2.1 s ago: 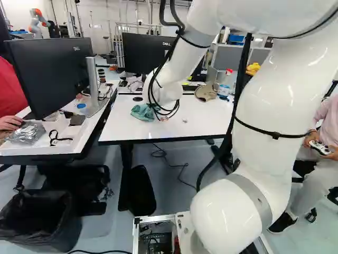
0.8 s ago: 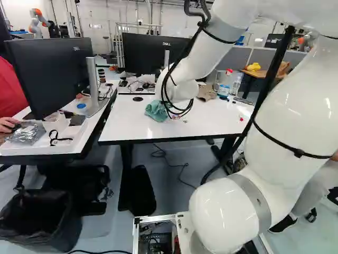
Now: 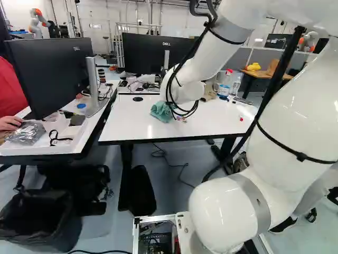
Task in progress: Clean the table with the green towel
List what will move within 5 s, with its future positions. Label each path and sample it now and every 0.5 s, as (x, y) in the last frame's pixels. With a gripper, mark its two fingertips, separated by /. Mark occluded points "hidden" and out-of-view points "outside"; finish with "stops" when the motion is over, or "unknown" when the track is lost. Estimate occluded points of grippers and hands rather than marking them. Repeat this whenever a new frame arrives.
green towel: (163, 112) (169, 112) (175, 112) (180, 113) (181, 114) (181, 116) (181, 118) (181, 120) (181, 121) (181, 121) (184, 120)
robot's right gripper: (167, 102)/(168, 102) (171, 100)/(172, 100) (179, 101)/(180, 102) (185, 102)/(187, 103) (185, 106)/(186, 106) (185, 110)/(186, 110) (185, 114)/(186, 114) (185, 119)/(186, 119) (185, 121)/(186, 122) (185, 122)/(186, 122) (189, 121)/(190, 122)

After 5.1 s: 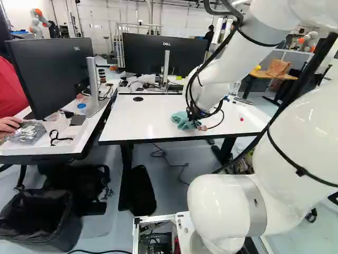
green towel: (185, 120) (189, 118) (186, 115) (184, 114) (180, 116) (180, 117) (183, 118) (184, 118) (183, 115) (183, 113) (180, 113)
robot's right gripper: (190, 121)/(191, 121) (194, 118)/(195, 118) (193, 114)/(194, 114) (187, 112)/(188, 112) (183, 114)/(184, 114) (183, 118)/(184, 118) (189, 120)/(190, 120) (191, 116)/(192, 116) (192, 112)/(193, 112) (188, 109)/(189, 109) (181, 110)/(182, 110)

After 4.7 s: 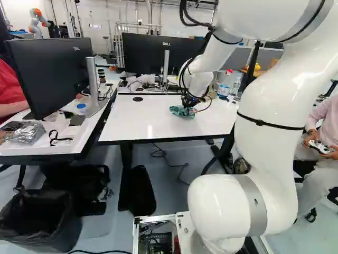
green towel: (182, 112) (178, 113) (174, 117) (172, 118) (168, 118) (162, 119) (160, 120) (161, 118) (166, 115) (172, 113) (177, 114)
robot's right gripper: (185, 109)/(186, 109) (180, 111)/(181, 111) (176, 114)/(177, 114) (175, 115)/(176, 115) (169, 111)/(170, 111) (162, 114)/(164, 114) (160, 116)/(161, 116) (161, 112)/(162, 112) (168, 104)/(169, 104) (176, 104)/(177, 104) (182, 104)/(183, 104)

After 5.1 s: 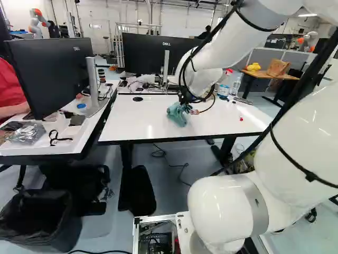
green towel: (177, 114) (178, 115) (178, 116) (178, 117) (180, 117) (182, 117) (183, 116) (179, 113) (173, 113) (170, 115) (170, 118)
robot's right gripper: (181, 104)/(183, 105) (181, 110)/(182, 110) (180, 115)/(181, 115) (180, 117)/(181, 117) (180, 118)/(181, 118) (186, 119)/(187, 119) (187, 115)/(188, 115) (182, 111)/(183, 112) (175, 111)/(176, 111) (172, 114)/(173, 114) (174, 118)/(175, 119)

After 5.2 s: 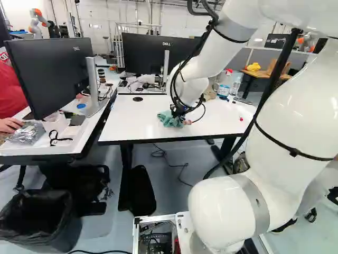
green towel: (171, 119) (171, 119) (166, 119) (160, 120) (157, 120) (153, 119) (149, 119) (144, 120) (142, 125) stops
robot's right gripper: (174, 119)/(175, 119) (174, 115)/(175, 115) (166, 113)/(167, 113) (160, 116)/(161, 116) (158, 117)/(159, 117) (157, 115)/(158, 115) (149, 110)/(150, 110) (145, 111)/(147, 111) (137, 111)/(156, 110) (139, 110)/(163, 109) (149, 109)/(172, 109)

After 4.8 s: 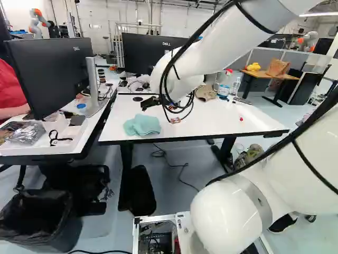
robot's right gripper: (145, 110)/(168, 110) (154, 108)/(177, 109) (163, 107)/(185, 109) (172, 107)/(194, 110) (180, 106)/(203, 111) (186, 106)/(209, 111) (186, 106)/(208, 111) (185, 107)/(207, 112) (183, 109)/(205, 113) (180, 112)/(202, 114) (177, 114)/(199, 115)

